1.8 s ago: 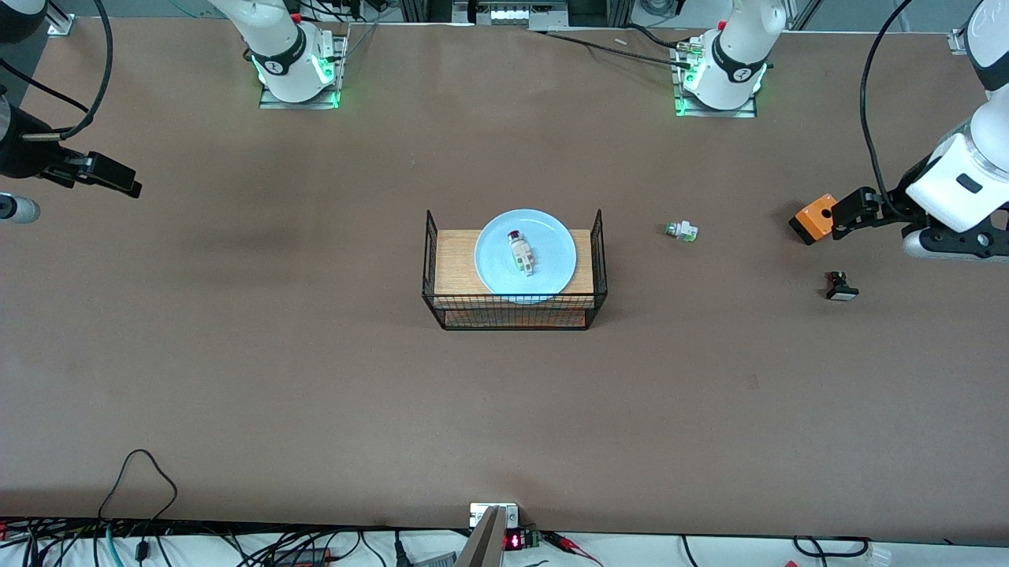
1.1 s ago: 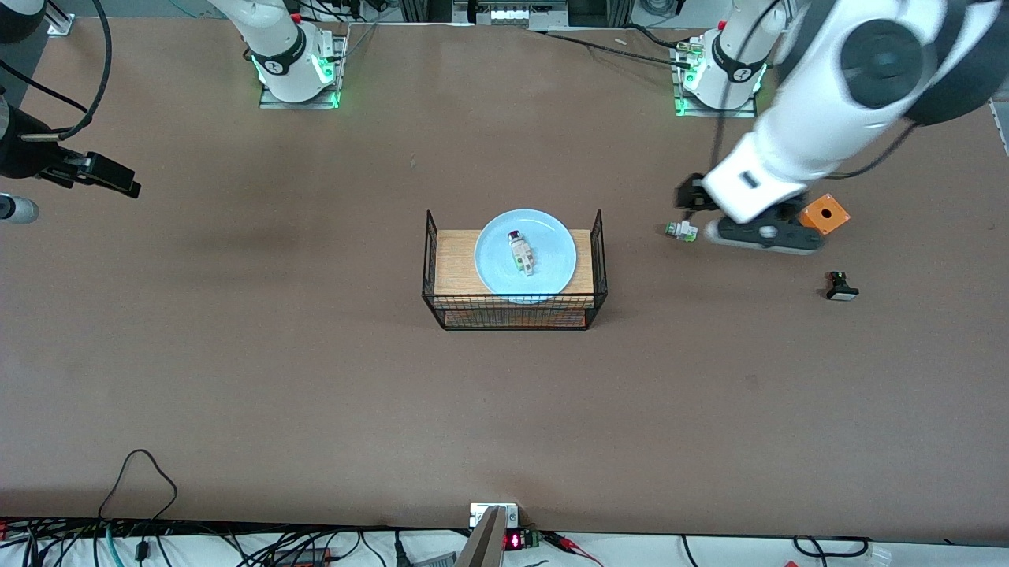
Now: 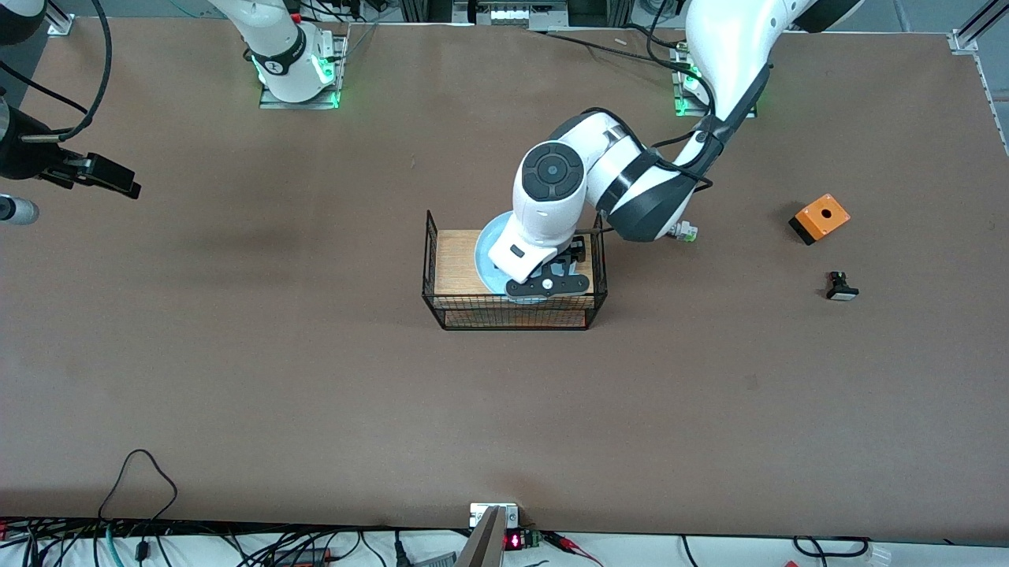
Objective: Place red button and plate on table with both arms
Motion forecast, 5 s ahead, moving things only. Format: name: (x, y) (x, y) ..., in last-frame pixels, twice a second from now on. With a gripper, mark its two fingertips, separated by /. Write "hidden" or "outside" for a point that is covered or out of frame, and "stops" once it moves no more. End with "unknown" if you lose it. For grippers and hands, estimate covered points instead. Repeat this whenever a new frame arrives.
red button with white and green body: hidden hidden hidden hidden hidden (743, 243) (839, 261) (853, 278) (804, 291) (788, 289) (765, 282)
robot's left gripper: (513, 269)/(561, 265) (508, 266)/(555, 260) (511, 260)/(543, 256) (531, 255)/(547, 251) (559, 241)/(577, 235) (698, 241)/(719, 235) (825, 265)/(846, 261) (845, 279)/(865, 277) (790, 296)/(806, 295) (779, 293)/(794, 293) (756, 285)/(770, 285)
robot's right gripper: (74, 183)/(134, 193) (94, 182)/(151, 196) (176, 181)/(227, 207) (196, 195)/(245, 222) (244, 192)/(283, 231) (332, 200)/(368, 238) (387, 190)/(422, 228) (430, 195)/(461, 233) (453, 199)/(486, 232) (474, 225)/(501, 258) (476, 238)/(494, 261)

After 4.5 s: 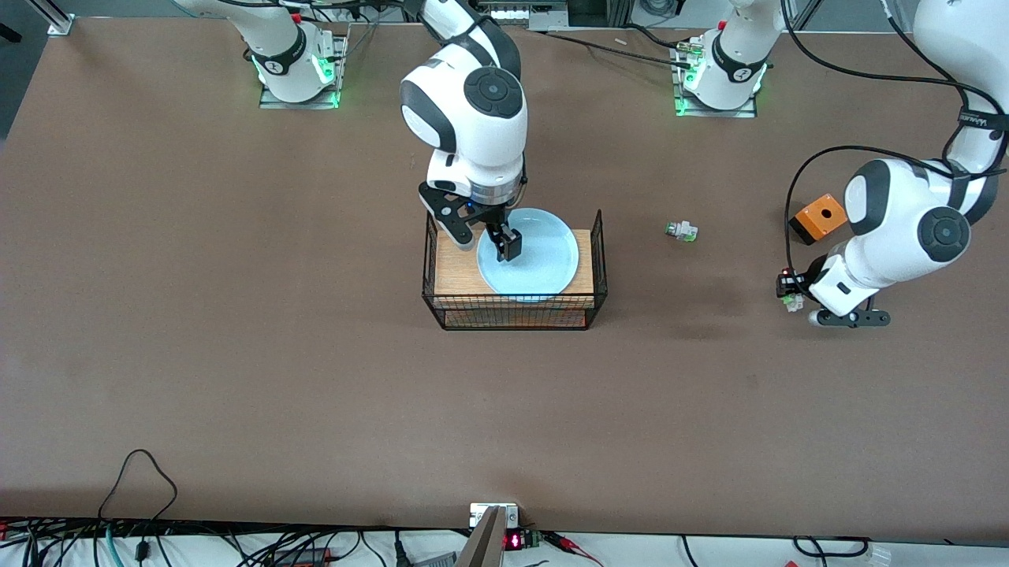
light blue plate: (527, 255) (527, 255) (537, 258) (510, 250) (474, 214) (403, 196) (284, 226) (234, 268) (234, 316) (230, 350) (225, 353)
red button with white and green body: (790, 290) (767, 283) stops
robot's left gripper: (780, 293)/(795, 293) (758, 285)/(771, 285) (770, 278)/(802, 281) (834, 261)/(887, 265) (826, 241)/(888, 249) (841, 222)/(908, 226) (849, 218)/(915, 222) (853, 216)/(919, 218) stops
robot's right gripper: (474, 224)/(501, 257) (475, 237)/(495, 261) (490, 242)/(494, 247) (476, 212)/(477, 213) (437, 173)/(438, 174) (351, 162)/(352, 163) (217, 213)/(219, 213) (169, 262)/(170, 262) (180, 319)/(181, 320) (179, 352)/(180, 352) (177, 356)/(178, 356)

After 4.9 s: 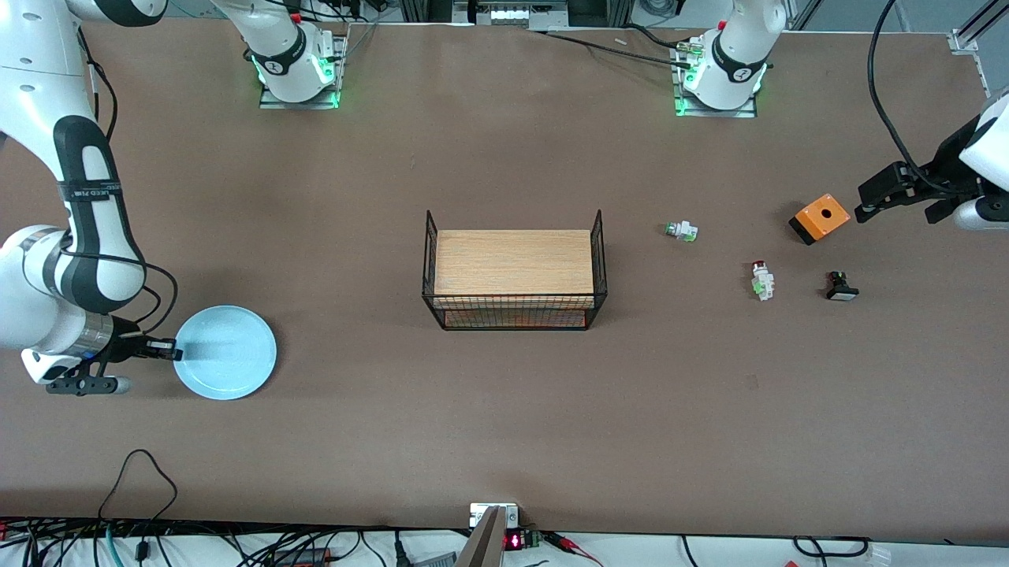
robot's right gripper: (176, 355)/(177, 355) (187, 358)/(188, 358) (186, 359)/(199, 359) (167, 357)/(196, 355) (140, 328)/(187, 319) (101, 300)/(155, 291) (84, 249)/(152, 252) (48, 183)/(114, 192) (54, 168)/(117, 177) (77, 163)/(135, 172) (57, 138)/(116, 149)

